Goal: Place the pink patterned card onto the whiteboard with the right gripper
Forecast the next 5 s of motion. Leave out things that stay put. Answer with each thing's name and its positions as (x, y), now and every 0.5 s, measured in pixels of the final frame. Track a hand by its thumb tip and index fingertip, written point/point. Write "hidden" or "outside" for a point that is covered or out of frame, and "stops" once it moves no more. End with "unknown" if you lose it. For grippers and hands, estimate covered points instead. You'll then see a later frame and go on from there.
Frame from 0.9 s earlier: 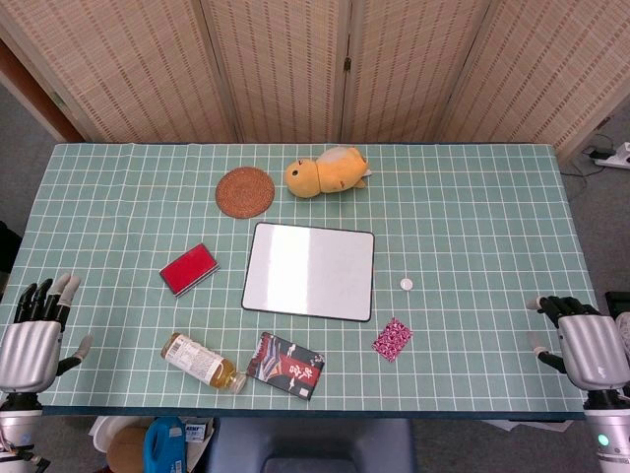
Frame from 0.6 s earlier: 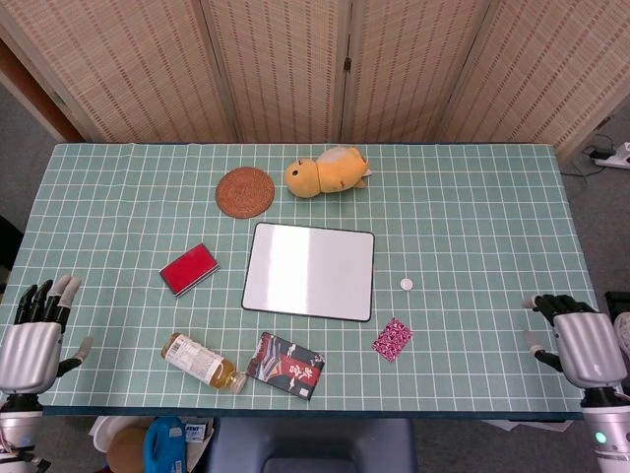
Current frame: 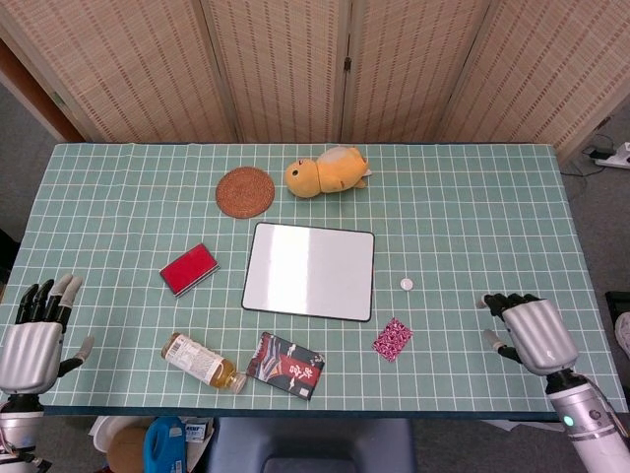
pink patterned card: (393, 339) (393, 339) (393, 339) (393, 339) (393, 339) (393, 339) (393, 339) (393, 341) (389, 330) (366, 303) (344, 286)
right robot hand: (486, 331)/(477, 305) (427, 346)/(411, 322) (413, 357)/(392, 329) (408, 354)/(385, 326) (405, 353)/(378, 325) (405, 353)/(378, 325) (404, 353)/(380, 326) (404, 352)/(380, 326) (400, 342)/(378, 314) (378, 313)/(357, 288) (358, 293)/(336, 265)

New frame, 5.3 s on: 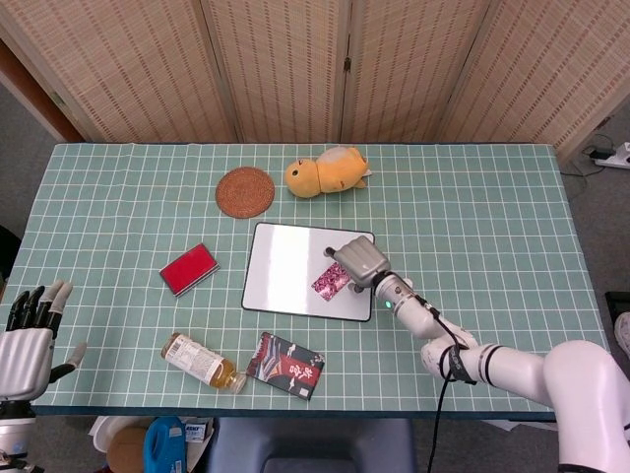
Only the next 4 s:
small round white magnet: (407, 284) (407, 284) (407, 284) (407, 284) (404, 283) (379, 273) (349, 277) (338, 281) (338, 282)
right robot hand: (349, 286)/(326, 254) (403, 286)/(388, 263) (417, 299)/(400, 267) (412, 294)/(399, 270) (408, 291)/(396, 270) (382, 282)/(370, 262) (353, 285)/(341, 267) (342, 287)/(327, 265) (373, 274)/(359, 247)

